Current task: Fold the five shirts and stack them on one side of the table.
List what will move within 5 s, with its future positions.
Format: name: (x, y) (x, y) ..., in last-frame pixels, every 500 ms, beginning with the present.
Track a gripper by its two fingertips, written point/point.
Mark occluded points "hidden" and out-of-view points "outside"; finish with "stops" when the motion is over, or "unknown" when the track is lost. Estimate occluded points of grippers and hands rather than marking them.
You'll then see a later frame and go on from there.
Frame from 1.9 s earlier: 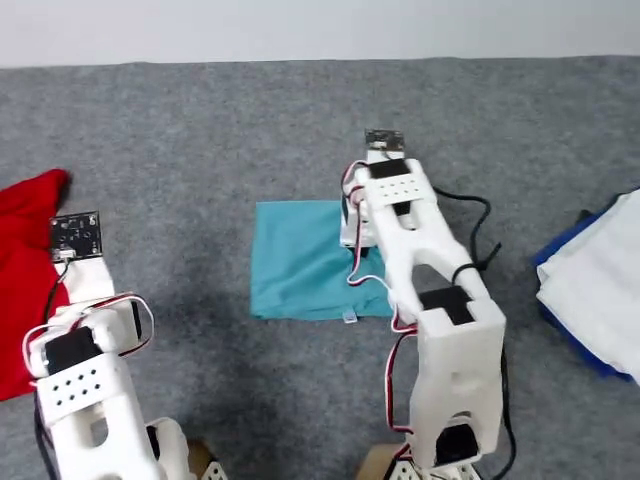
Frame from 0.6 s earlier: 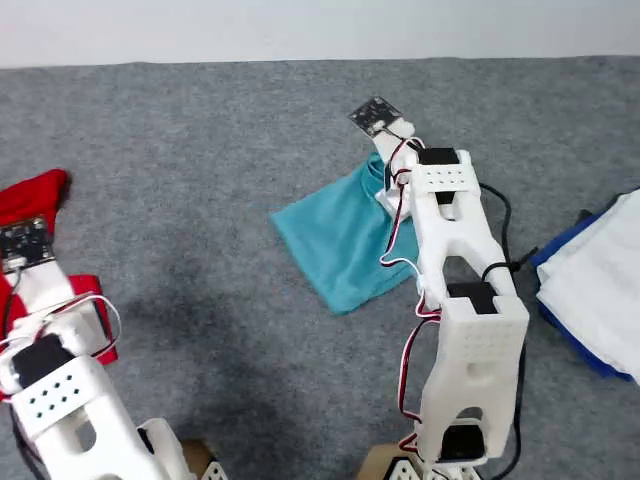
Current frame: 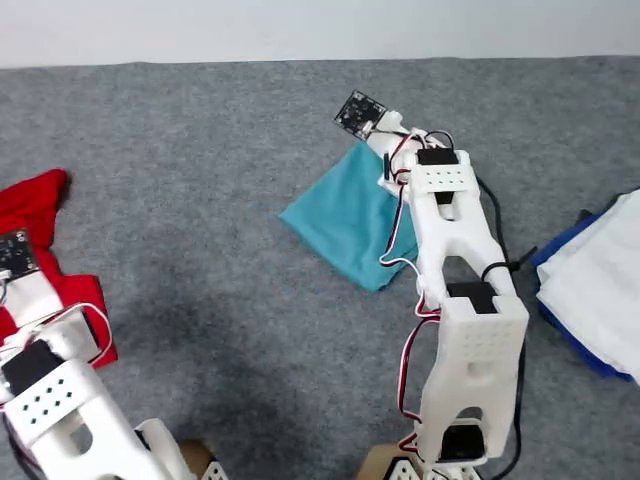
teal shirt: (373, 208) (373, 208) (373, 208) (373, 208) (373, 208) (373, 208) (371, 205) (404, 200) (458, 194) (520, 188) (569, 189)
right gripper: (405, 202)/(416, 188) (429, 189)/(449, 185) (449, 179)/(477, 186) (417, 196)/(444, 214) (391, 206)/(418, 226) (375, 214)/(400, 231) (377, 216)/(388, 223) (416, 205)/(424, 211) (467, 193)/(475, 199) (523, 181)/(531, 187) (573, 178)/(581, 184)

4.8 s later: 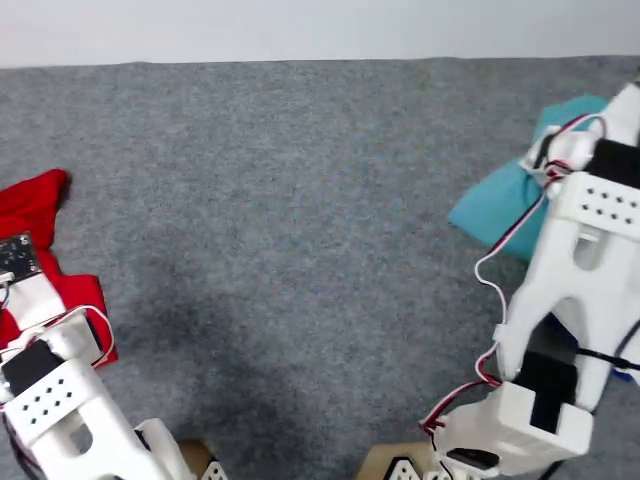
teal shirt: (553, 185) (587, 194) (616, 215) (628, 240) (622, 244) (631, 293) (624, 299) (617, 294) (606, 285) (607, 277) (609, 274)
left gripper: (73, 348)/(65, 353) (73, 348)/(65, 353) (73, 348)/(65, 353) (73, 348)/(65, 353) (76, 347)/(68, 351) (89, 342)/(80, 346) (97, 340)/(88, 343) stops
right gripper: (553, 174)/(561, 180) (595, 182)/(603, 189) (627, 194)/(635, 201) outside (629, 216)/(637, 224) outside (612, 262)/(622, 270) (587, 264)/(597, 272) (539, 271)/(554, 282) (588, 243)/(605, 257) (605, 233)/(622, 247)

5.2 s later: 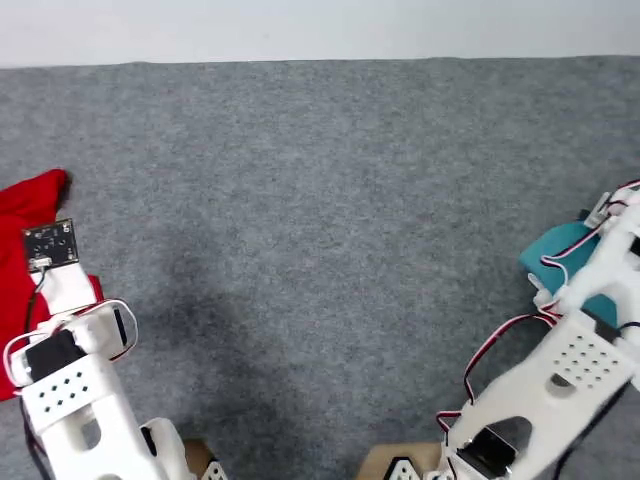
left gripper: (99, 339)/(90, 342) (101, 341)/(92, 344) (103, 343)/(94, 346) (103, 343)/(94, 346) (103, 343)/(94, 346) (96, 334)/(86, 337) (88, 322)/(77, 326) (76, 315)/(50, 316) (91, 353)/(55, 340) (85, 356)/(42, 337) (101, 358)/(56, 344)
right gripper: (596, 236)/(613, 249) (605, 229)/(622, 243) (612, 223)/(630, 238) outside outside outside outside (632, 281)/(638, 289) (612, 327)/(622, 333) (597, 348)/(607, 354) (597, 348)/(607, 354)

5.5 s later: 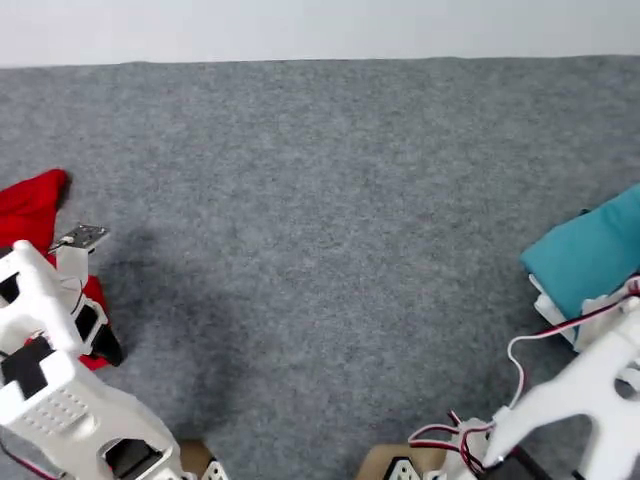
red shirt: (28, 290) (23, 268) (18, 245) (89, 271) (160, 298) (154, 298) (148, 298) stops
left gripper: (117, 360)/(70, 352) (102, 291)/(74, 287) (87, 222)/(79, 223) (200, 264)/(191, 260) (313, 306)/(303, 298) (241, 330)/(224, 317) (168, 355)/(144, 337) (96, 379)/(65, 356) (96, 379)/(65, 356) (99, 383)/(67, 360) (101, 385)/(69, 363)
right gripper: (597, 348)/(607, 354) (597, 348)/(607, 354) (597, 348)/(607, 354) (590, 346)/(602, 350) (584, 343)/(596, 345) (497, 293)/(512, 291) (411, 242)/(428, 238) (324, 192)/(344, 184) (259, 203)/(280, 190) (225, 209)/(246, 194) (234, 209)/(251, 195)

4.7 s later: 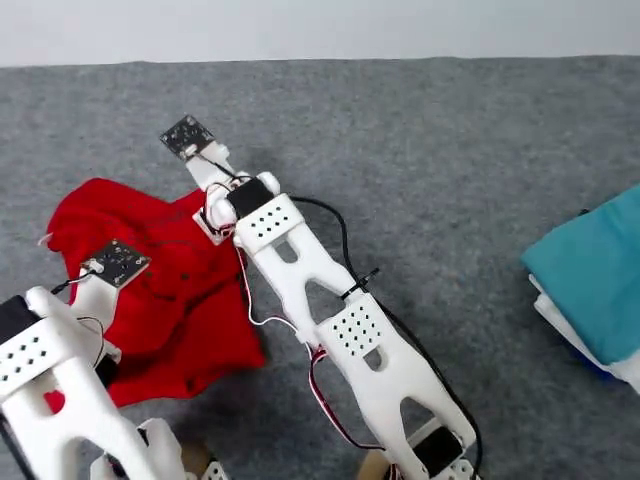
red shirt: (142, 298) (146, 297) (149, 295) (162, 293) (172, 292) (174, 292) (174, 291) (173, 287) (179, 275) (206, 240) (238, 229)
left gripper: (101, 385)/(69, 363) (101, 385)/(69, 363) (101, 385)/(69, 363) (98, 382)/(68, 361) (96, 379)/(69, 360) (98, 381)/(81, 369) (98, 380)/(90, 375) (95, 375)/(88, 370) (81, 334)/(72, 330) (72, 238)/(60, 236) (83, 156)/(69, 153)
right gripper: (219, 211)/(239, 194) (244, 207)/(259, 195) (269, 203)/(279, 197) (308, 217)/(317, 214) (335, 230)/(346, 227) (330, 231)/(347, 227) (310, 233)/(329, 226) (323, 206)/(336, 202) (357, 157)/(367, 155) (437, 98)/(448, 98) (471, 105)/(483, 107)

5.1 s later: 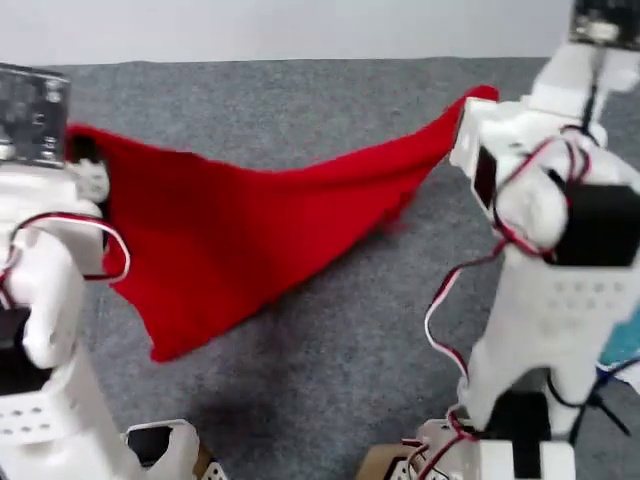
red shirt: (245, 227) (250, 180) (243, 263) (261, 284) (284, 238) (293, 228) (294, 220) (277, 204) (272, 207) (278, 237) (283, 257)
left gripper: (85, 139)/(71, 137) (0, 65)/(0, 60) outside (3, 195)/(0, 185) (63, 93)/(50, 83) (112, 88)/(97, 77) (126, 71)/(112, 62) (114, 63)/(101, 53) (116, 74)/(104, 66) (154, 139)/(143, 135) (161, 248)/(148, 232)
right gripper: (478, 106)/(490, 109) (519, 92)/(541, 103) (592, 120)/(615, 143) (580, 177)/(602, 198) (516, 143)/(534, 154) (479, 124)/(495, 130) (460, 88)/(474, 94) (418, 49)/(433, 51) (398, 51)/(412, 52) (416, 116)/(428, 117) (431, 174)/(452, 174)

